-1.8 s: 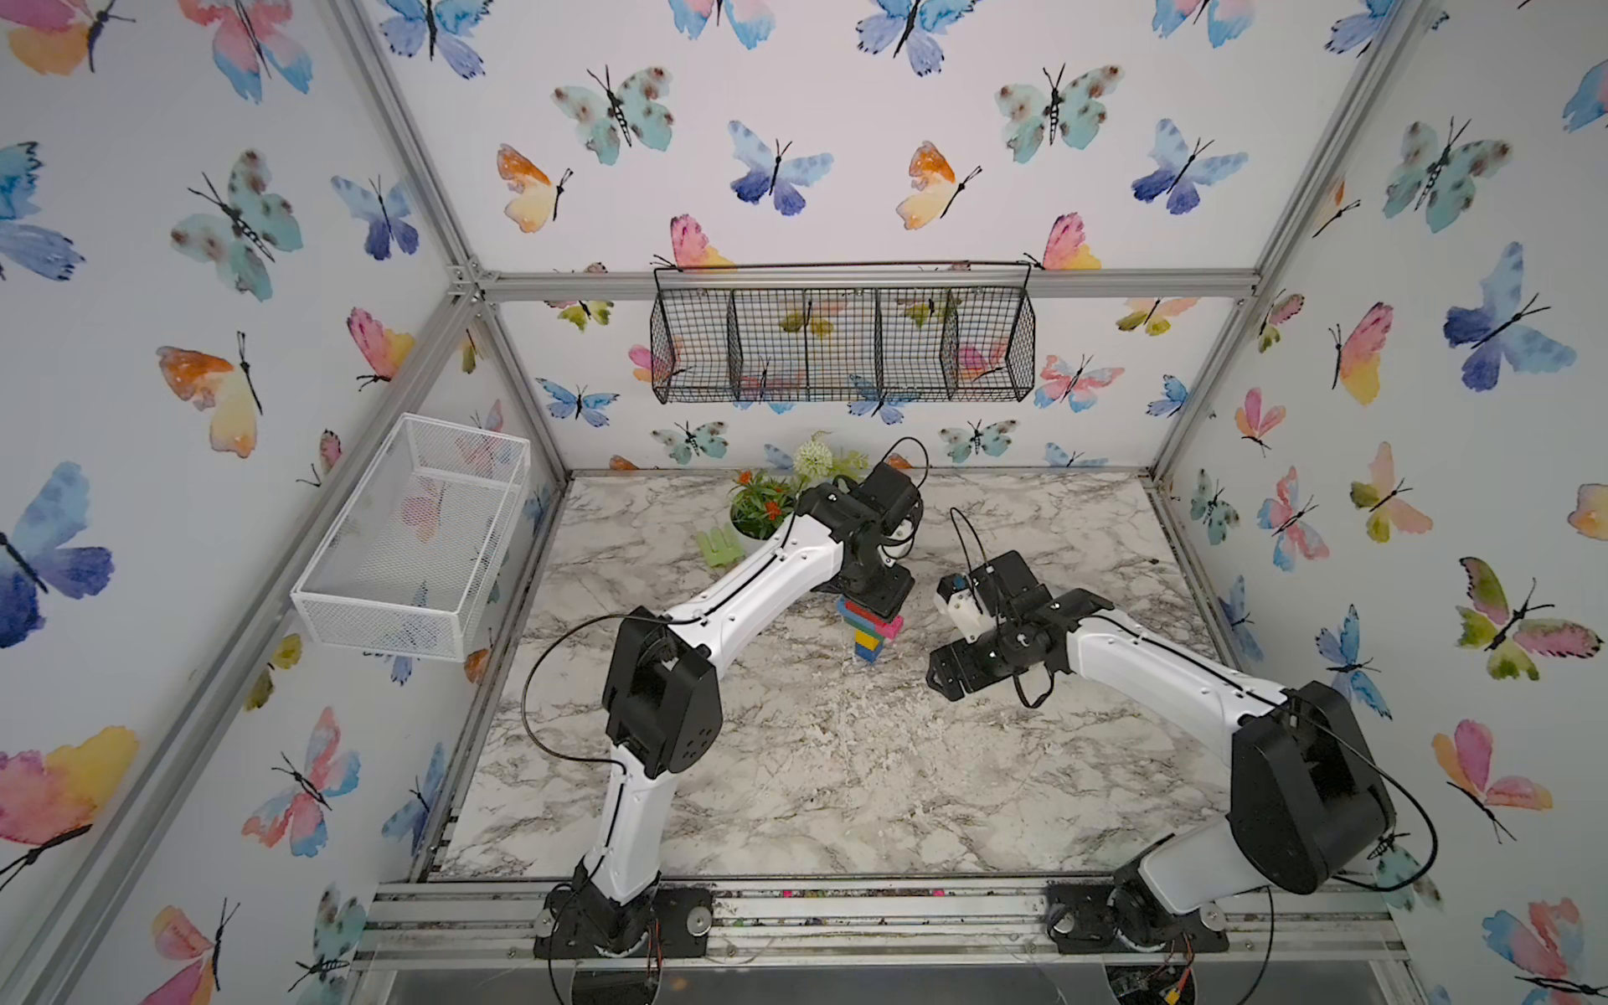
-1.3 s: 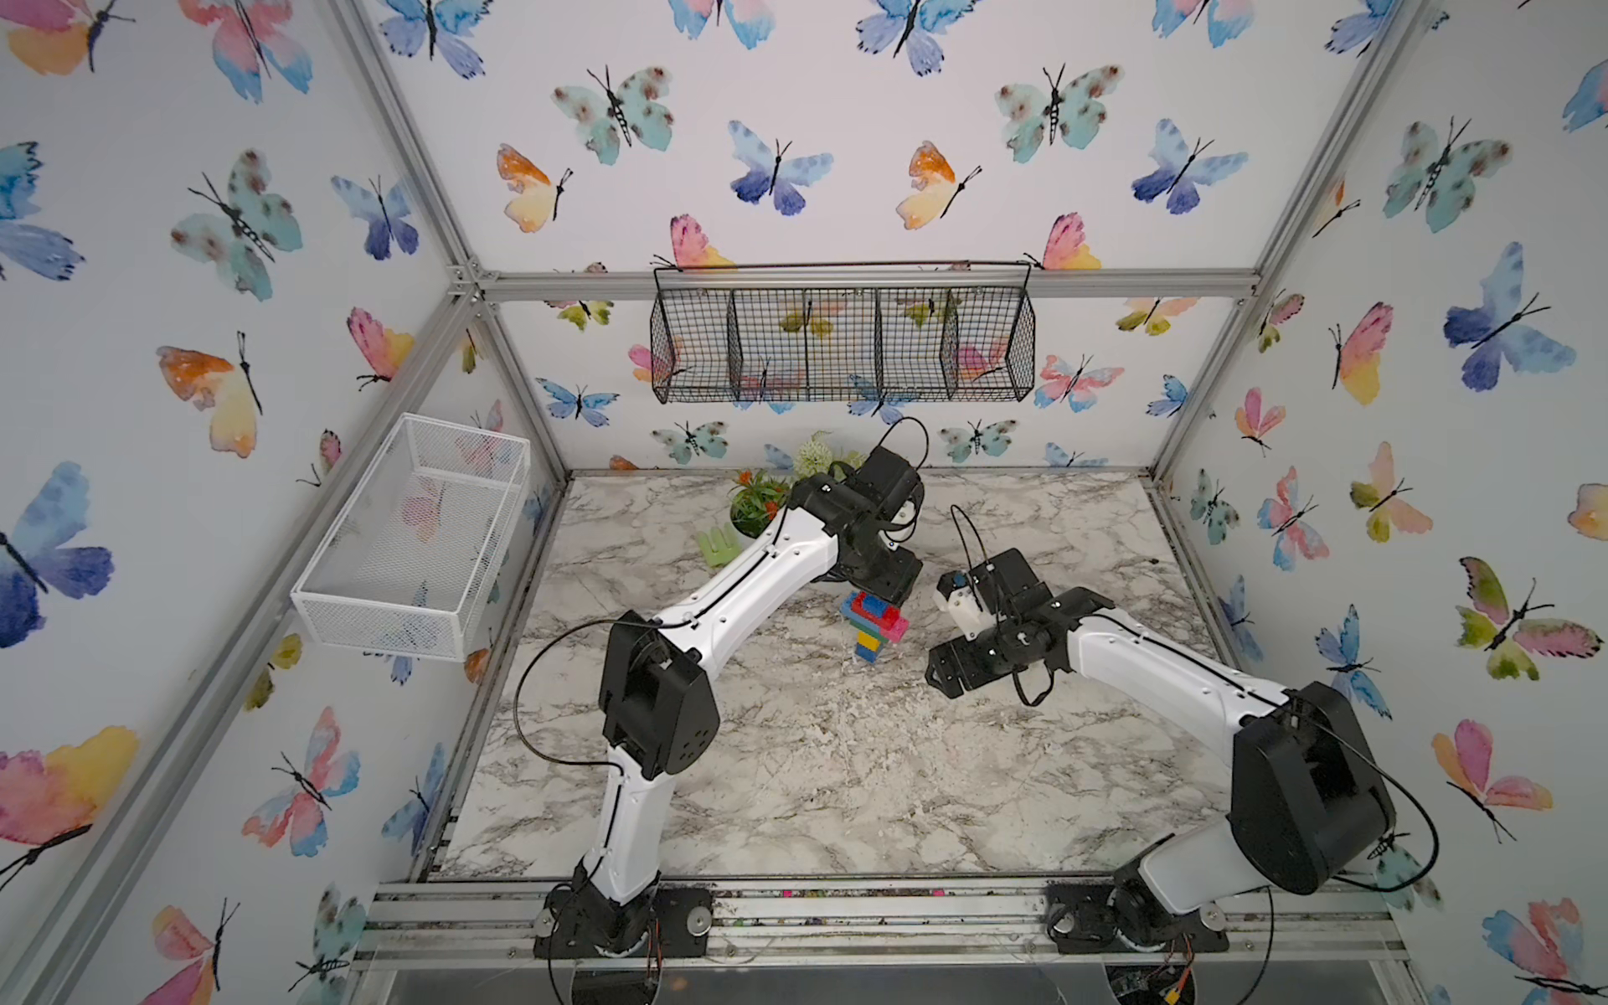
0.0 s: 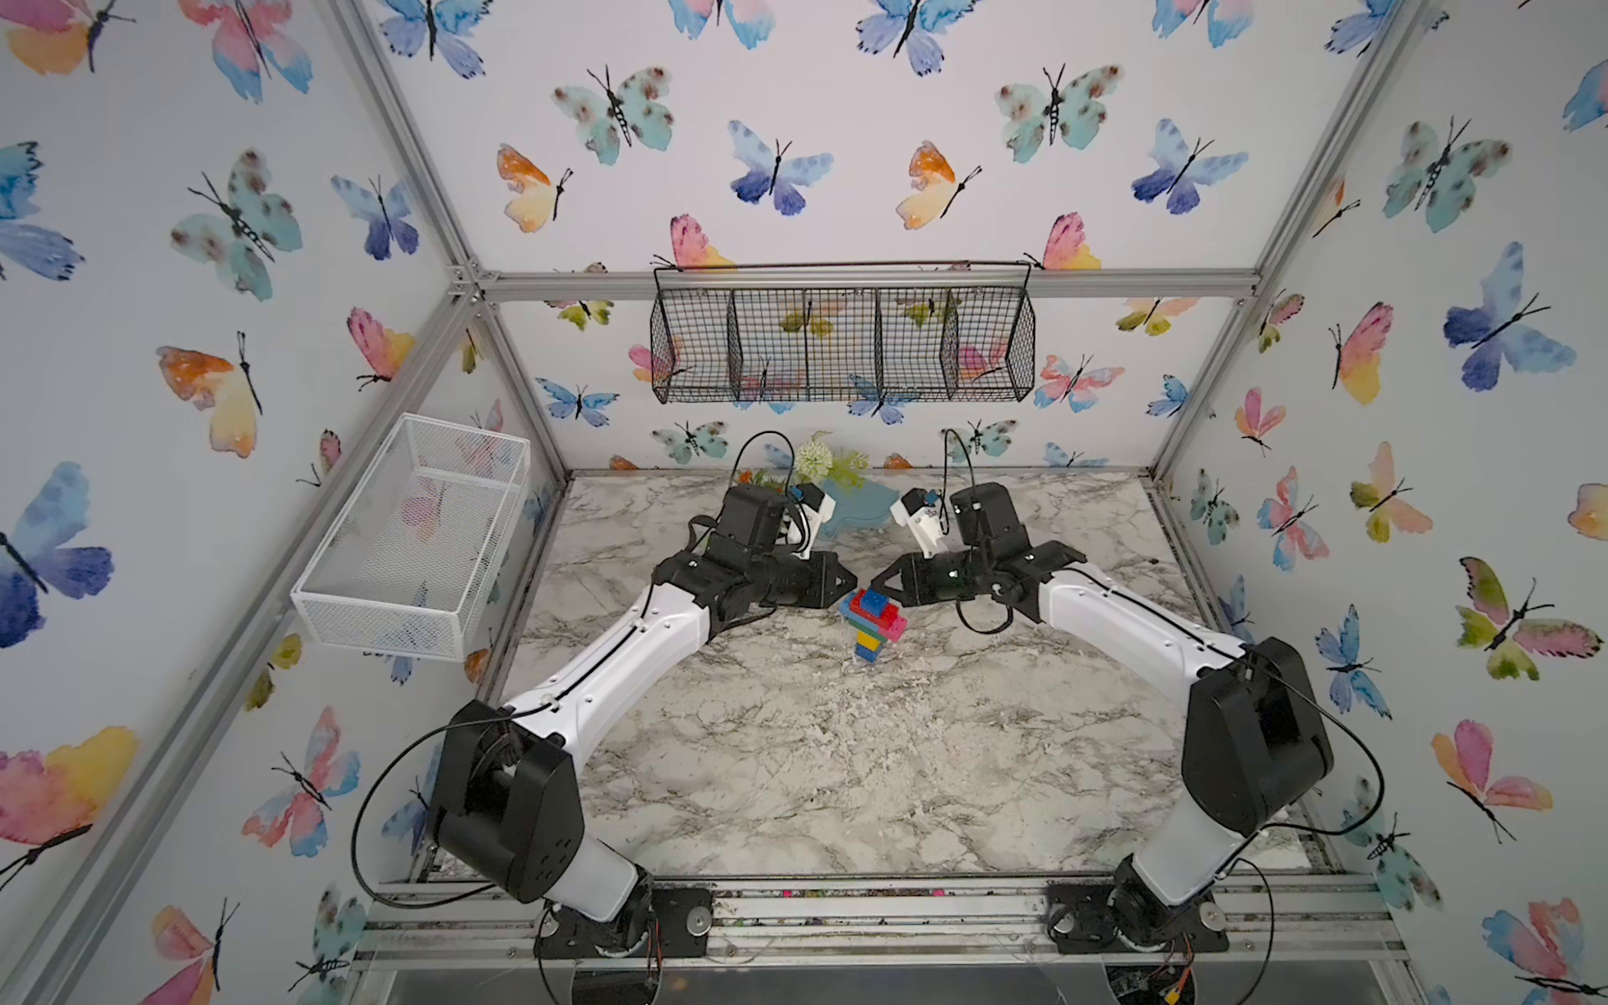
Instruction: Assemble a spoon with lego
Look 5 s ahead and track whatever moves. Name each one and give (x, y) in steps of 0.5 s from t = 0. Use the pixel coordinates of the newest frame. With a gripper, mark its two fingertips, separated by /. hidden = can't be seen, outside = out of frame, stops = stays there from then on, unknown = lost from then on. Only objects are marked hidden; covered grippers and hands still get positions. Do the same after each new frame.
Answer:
robot's left gripper: (849, 579)/(855, 579) (852, 585)/(857, 585) (853, 586)/(857, 587) (854, 591)/(858, 591) (853, 597)/(857, 597) (769, 595)/(824, 595) (740, 634)/(796, 631) (739, 641)/(796, 637) (755, 621)/(811, 627) (777, 614)/(833, 663) (803, 616)/(858, 667)
robot's right gripper: (874, 583)/(874, 582) (872, 587)/(872, 587) (870, 590)/(870, 590) (871, 592)/(871, 592) (859, 574)/(867, 573) (864, 578)/(896, 563) (855, 607)/(886, 584) (860, 611)/(884, 595) (863, 597)/(877, 589) (855, 595)/(864, 589) (858, 617)/(864, 612)

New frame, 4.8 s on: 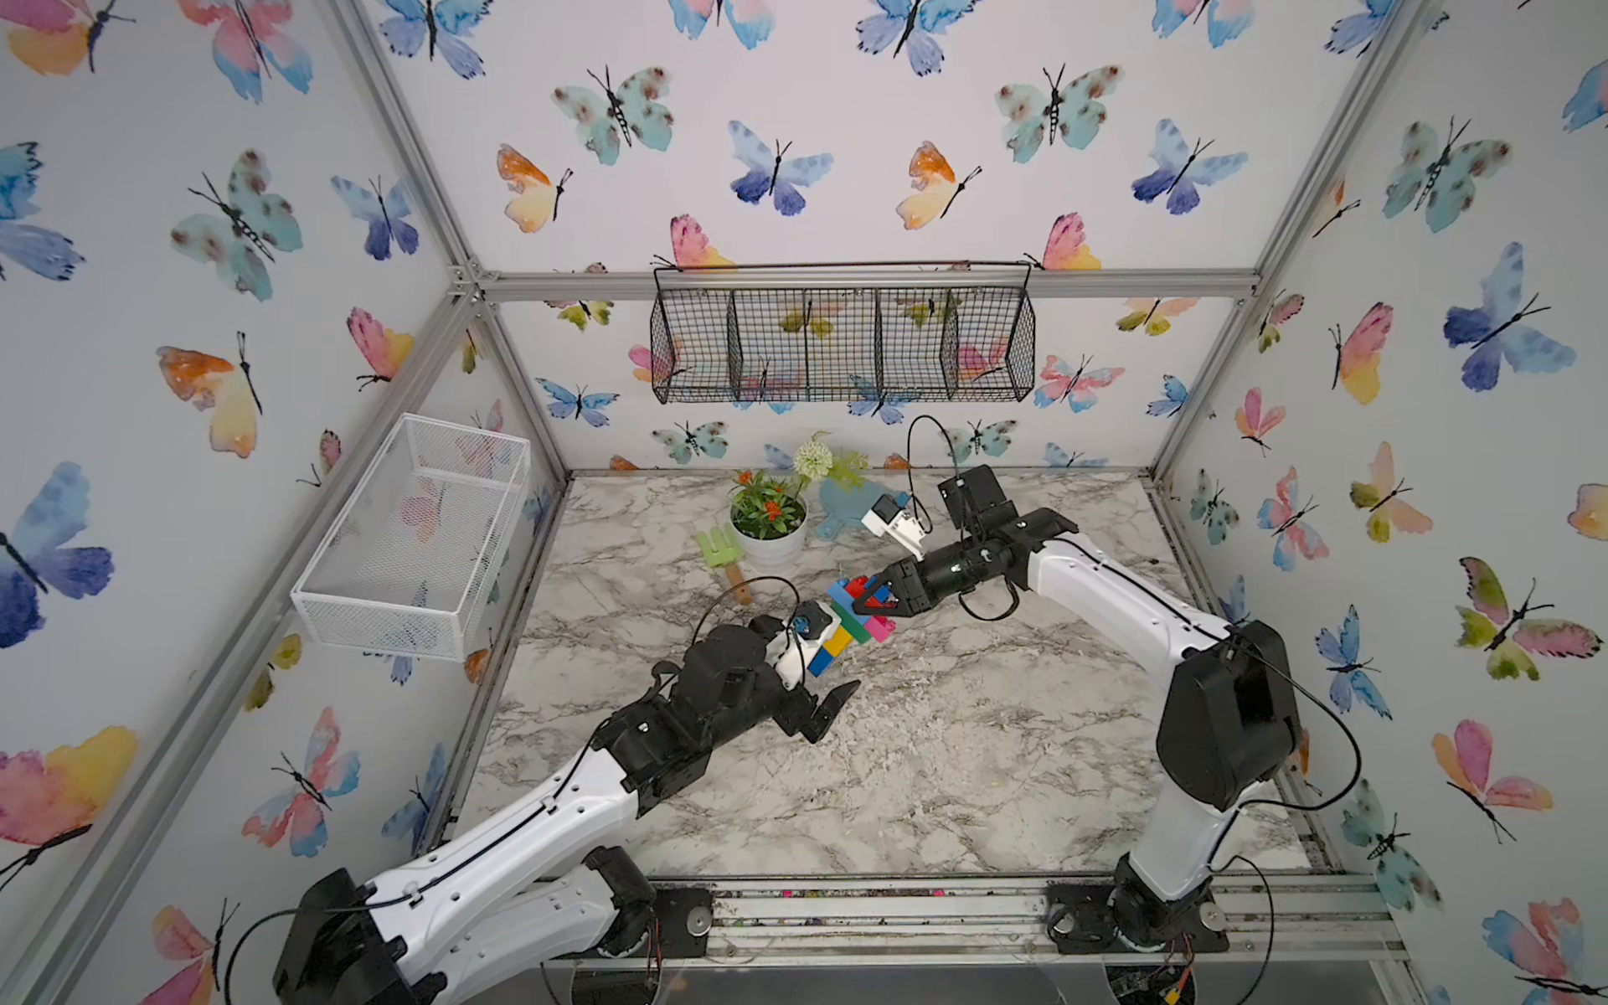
multicolored lego spoon assembly: (854, 618) (861, 635) (862, 636) (863, 636) (864, 638) (867, 647) (873, 670) (866, 695) stops
robot's left gripper: (800, 626)/(853, 679) (814, 613)/(866, 662) (835, 622)/(876, 663) (839, 626)/(874, 663) (843, 624)/(878, 665) (846, 629)/(876, 665) (855, 646)/(883, 684) (850, 677)/(875, 713) (862, 685)/(886, 720) (861, 667)/(901, 717) (616, 612)/(689, 602)
robot's right gripper: (856, 608)/(862, 603) (860, 626)/(866, 621) (860, 626)/(865, 621) (860, 629)/(866, 625) (861, 631)/(867, 626) (863, 633)/(868, 629) (859, 629)/(875, 620) (962, 556)/(991, 572) (972, 549)/(1007, 560) (991, 545)/(1030, 552) (1049, 594)/(1109, 604)

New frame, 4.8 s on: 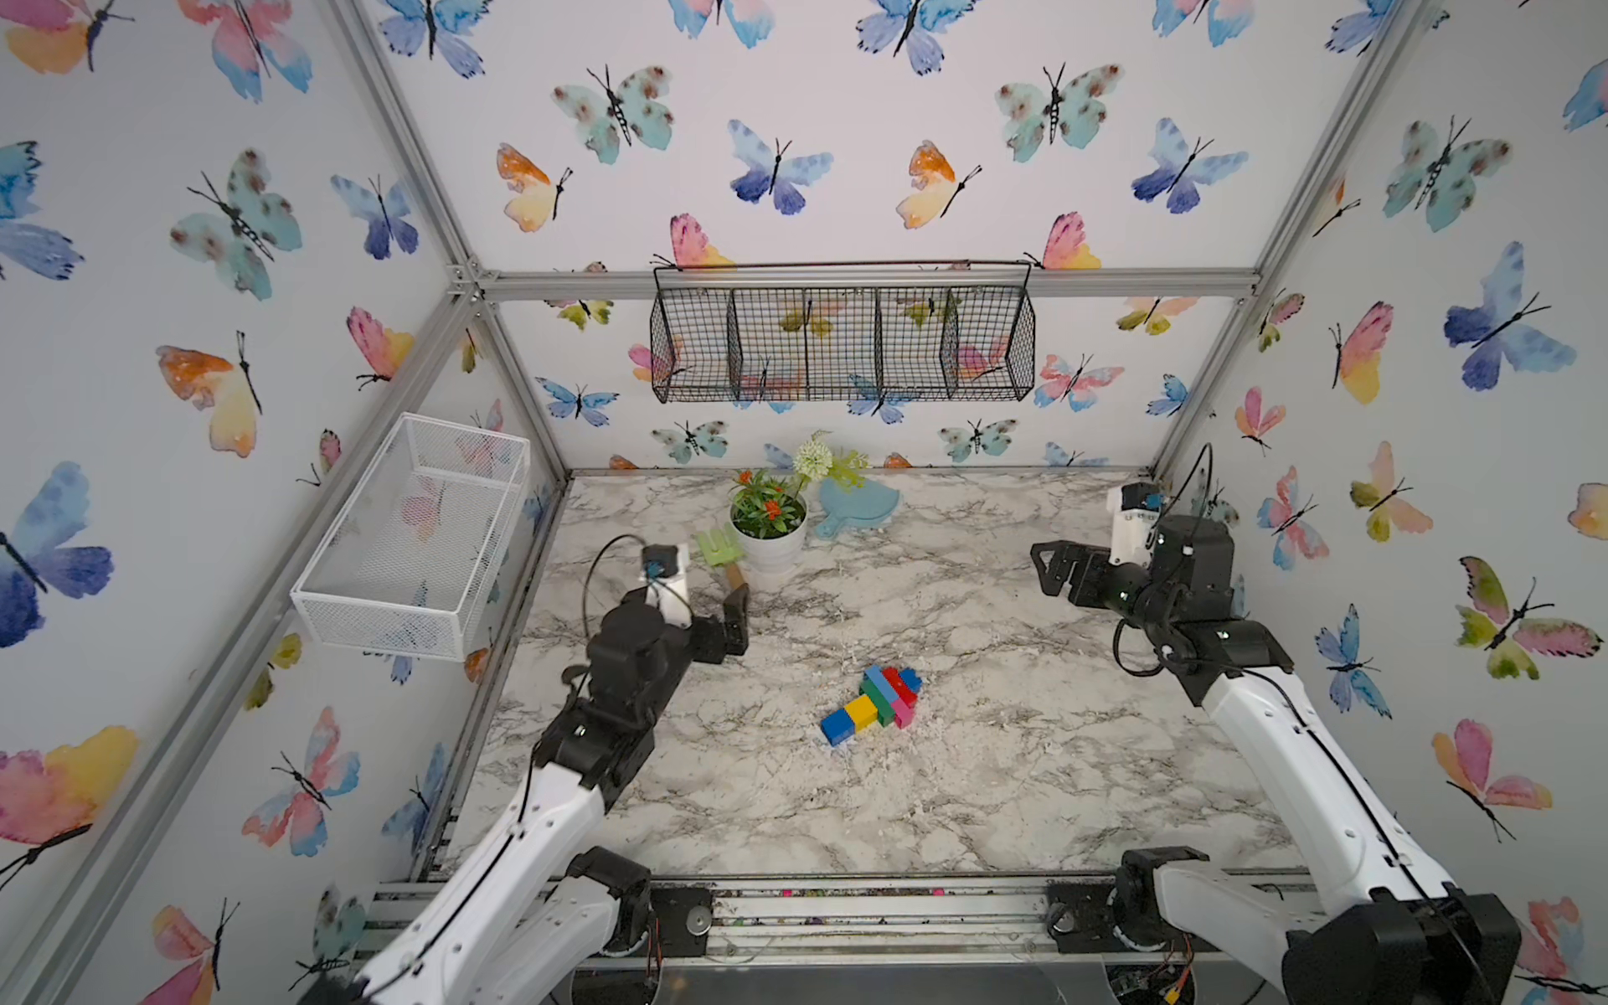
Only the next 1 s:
robot's left gripper: (685, 584)/(754, 591) (587, 664)/(655, 645) (600, 631)/(665, 617)
robot's right gripper: (1040, 548)/(1096, 555) (1051, 634)/(1112, 640) (1055, 604)/(1118, 609)

